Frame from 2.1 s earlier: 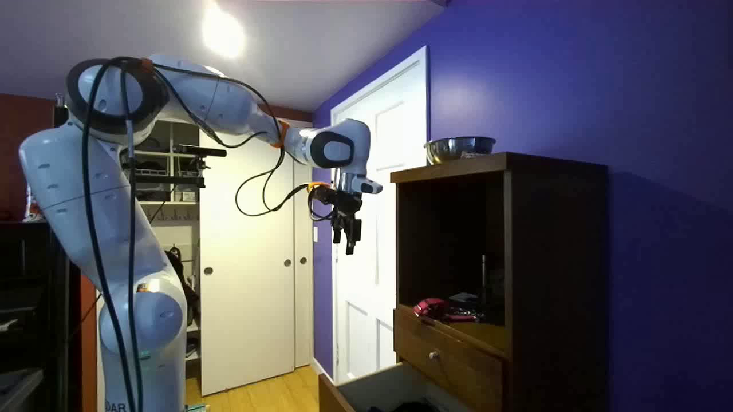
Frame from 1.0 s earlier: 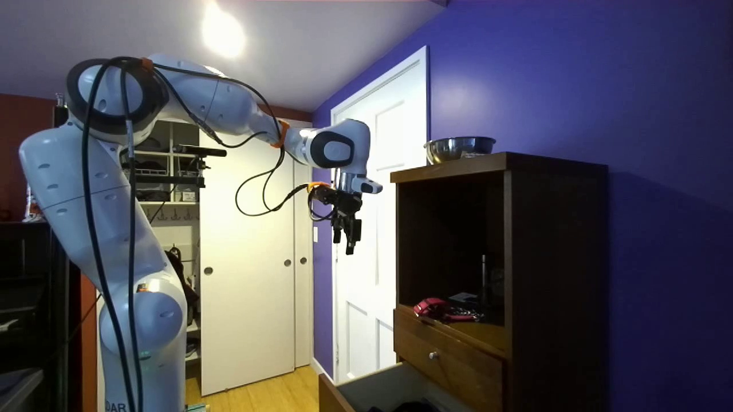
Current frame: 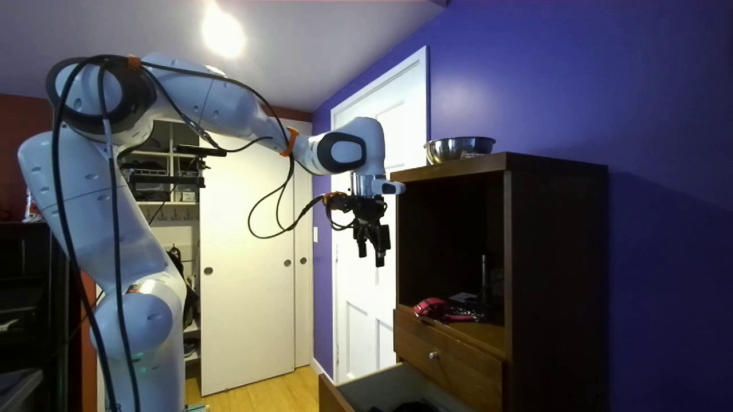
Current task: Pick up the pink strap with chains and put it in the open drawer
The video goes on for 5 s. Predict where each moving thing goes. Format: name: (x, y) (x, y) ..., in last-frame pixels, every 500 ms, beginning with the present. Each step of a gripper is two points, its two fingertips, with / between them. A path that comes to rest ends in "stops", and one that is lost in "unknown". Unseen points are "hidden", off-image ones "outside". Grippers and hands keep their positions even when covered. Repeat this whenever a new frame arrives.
pink strap with chains: (440, 310) (440, 310) (440, 310) (440, 310) (440, 310) (440, 310) (440, 310) (440, 310) (442, 309) (443, 308) (422, 308)
gripper: (380, 266)/(364, 258) (403, 289)/(386, 279) (403, 290)/(386, 279) (405, 293)/(388, 282) (423, 304)/(404, 292) (439, 312)/(418, 301) (443, 314)/(421, 303) (451, 317)/(427, 308) (450, 315)/(435, 309) (448, 315)/(441, 312) (432, 319)/(426, 316)

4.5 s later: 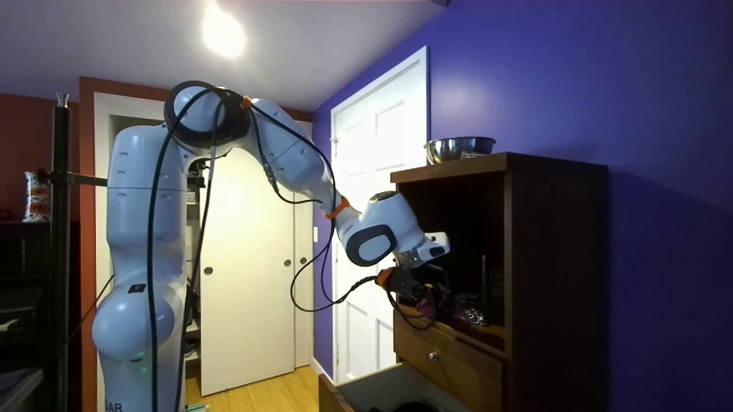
pink strap with chains: (443, 308) (420, 308) (397, 309) (391, 333) (395, 363) (406, 378) (412, 385) (415, 389) hidden hidden hidden
gripper: (448, 315)/(441, 312) (429, 319)/(423, 315) (400, 311)/(396, 307) (388, 336)/(384, 332) (396, 371)/(392, 365) (407, 389)/(402, 382) (416, 392)/(411, 386) (428, 397)/(419, 384) (430, 399)/(413, 375) (427, 375)/(405, 356) (409, 322)/(387, 309)

